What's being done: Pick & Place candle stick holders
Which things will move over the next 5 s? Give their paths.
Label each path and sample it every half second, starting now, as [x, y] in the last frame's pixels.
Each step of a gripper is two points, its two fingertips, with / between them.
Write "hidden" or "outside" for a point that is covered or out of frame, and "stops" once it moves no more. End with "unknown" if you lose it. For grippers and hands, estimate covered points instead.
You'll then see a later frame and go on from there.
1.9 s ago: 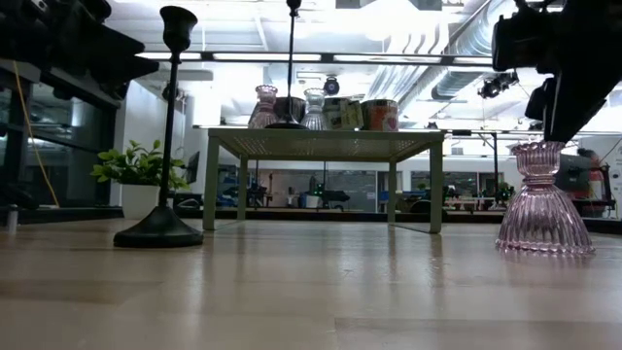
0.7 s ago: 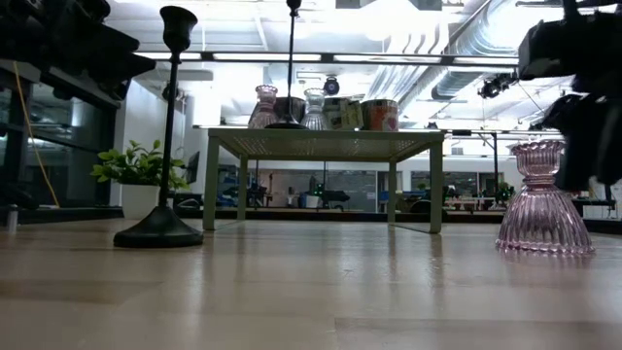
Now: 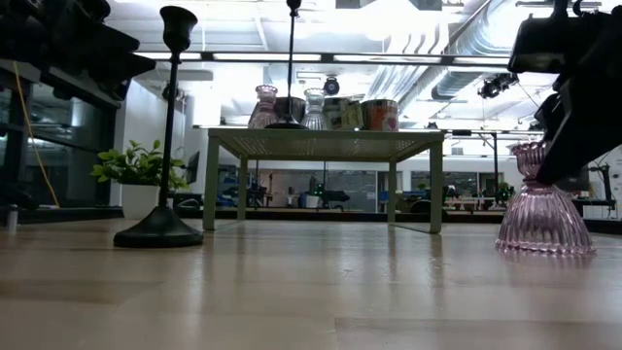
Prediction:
pink ribbed glass candle holder: [542, 198] [543, 196] [541, 197] [540, 197] [533, 185] [489, 135] [399, 70] [381, 105] [378, 107] [376, 108] [373, 110]
robot's right gripper: [541, 186]/[531, 189] [538, 187]/[533, 188] [540, 187]/[533, 189] [517, 192]/[511, 193] [515, 191]/[512, 192] [467, 122]/[468, 134] [387, 51]/[392, 63] [372, 88]/[382, 95] [359, 102]/[370, 108] [354, 109]/[365, 113] [355, 112]/[367, 115]

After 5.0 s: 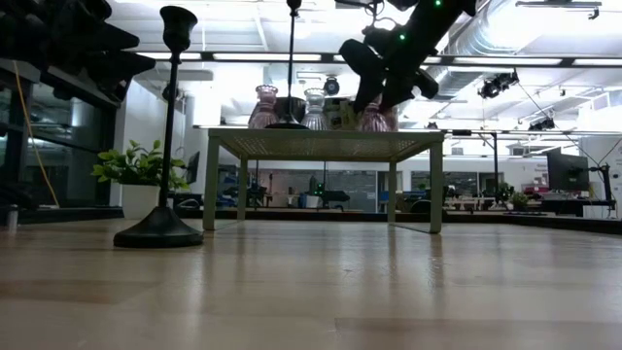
tall black metal candlestick: [165, 127] [165, 127] [165, 127] [165, 127] [165, 127] [165, 127] [165, 127] [165, 127] [165, 127] [168, 129] [186, 119]
robot's left gripper: [153, 61]/[137, 41] [153, 61]/[137, 41] [153, 61]/[137, 41] [153, 61]/[137, 41] [150, 69]/[136, 45] [136, 93]/[113, 70] [147, 98]/[117, 74] [173, 122]/[146, 103] [186, 155]/[162, 142] [183, 160]/[174, 155] [193, 142]/[192, 141]
robot's right gripper: [355, 112]/[367, 115] [349, 106]/[363, 110] [342, 99]/[360, 105] [344, 86]/[361, 93] [364, 44]/[379, 52] [388, 34]/[402, 43] [391, 36]/[404, 44] [391, 36]/[404, 44] [390, 35]/[404, 44] [390, 35]/[403, 44] [382, 18]/[391, 34]

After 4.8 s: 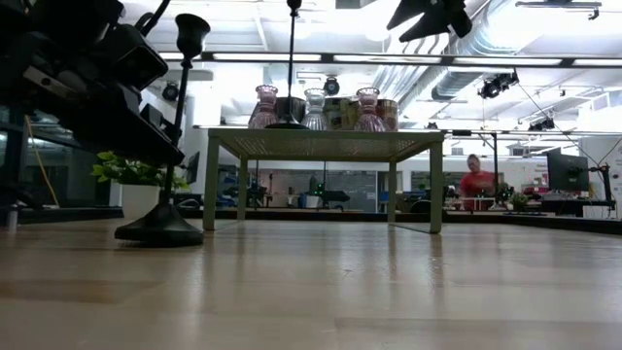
tall black metal candlestick: [173, 130] [205, 103] [237, 75] [264, 52] [270, 45] [273, 42] [277, 48] [303, 51] [335, 51] [340, 58] [341, 62]
robot's left gripper: [181, 157]/[180, 156] [229, 102]/[229, 102] [247, 94]/[247, 94] [274, 62]/[274, 62] [281, 49]/[281, 49] [280, 49]/[280, 49] [281, 50]/[281, 47] [252, 53]/[251, 45] [229, 48]/[227, 40] stops
robot's right gripper: [386, 30]/[399, 41] [373, 11]/[378, 32] outside/[311, 19] outside/[272, 8] outside outside outside [288, 3]/[289, 3] [330, 12]/[330, 12] [332, 33]/[332, 33] [330, 44]/[331, 45]

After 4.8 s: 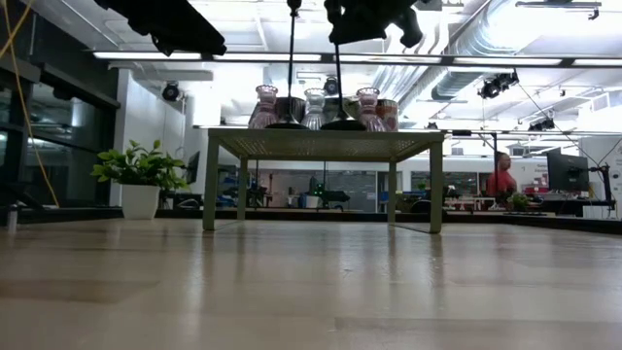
robot's left gripper: [228, 49]/[227, 42] [228, 49]/[227, 41] [228, 49]/[227, 41] [228, 49]/[227, 41] [228, 49]/[227, 42] [218, 45]/[217, 38] [199, 49]/[198, 44] [197, 50]/[195, 44] [191, 58]/[189, 53] [188, 61]/[184, 57] [178, 55]/[173, 50]
robot's right gripper: [332, 40]/[332, 40] [331, 48]/[331, 48] [332, 52]/[332, 52] [331, 56]/[335, 58] [327, 57]/[342, 64] [357, 40]/[374, 53] outside/[481, 34] outside outside outside outside

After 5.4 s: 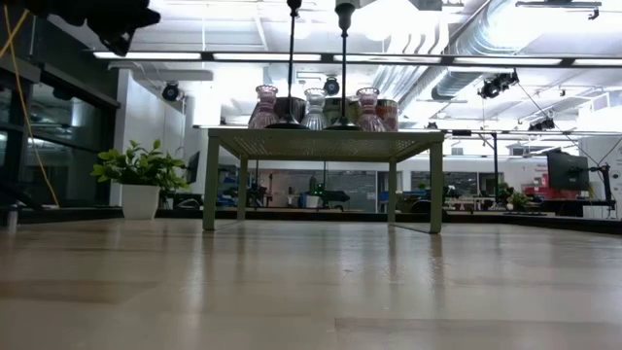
tall black metal candlestick: hidden hidden hidden hidden hidden hidden hidden [479, 19] [428, 45] [414, 52] [404, 57]
robot's left gripper: [161, 17]/[151, 3] [160, 34]/[152, 20] [160, 35]/[153, 21] [162, 37]/[155, 23] [162, 37]/[155, 23] [162, 37]/[156, 24] [153, 24]/[146, 10] [140, 42]/[132, 30] [135, 53]/[135, 53] [136, 58]/[136, 58] [137, 58]/[137, 58]
robot's right gripper: outside outside outside outside outside outside [544, 5]/[544, 5] outside [433, 23]/[433, 23] [408, 41]/[408, 41] [404, 47]/[404, 48]

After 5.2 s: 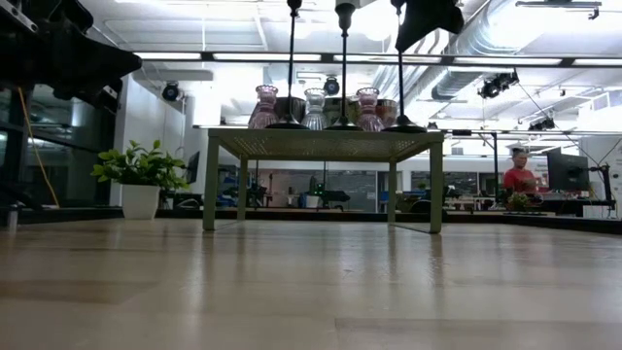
robot's left gripper: [138, 59]/[138, 59] [139, 60]/[139, 60] [139, 60]/[139, 60] [139, 62]/[139, 62] [139, 61]/[139, 61] [137, 60]/[137, 60] [137, 61]/[137, 61] [137, 62]/[137, 62] [137, 60]/[137, 60] [139, 56]/[139, 56] [136, 28]/[136, 28]
robot's right gripper: [399, 52]/[399, 52] [393, 57]/[393, 57] [391, 57]/[391, 57] [388, 55]/[388, 55] [388, 55]/[388, 55] [385, 52]/[388, 55] [385, 37]/[392, 49] [390, 31]/[396, 43] [429, 4]/[433, 21] outside outside

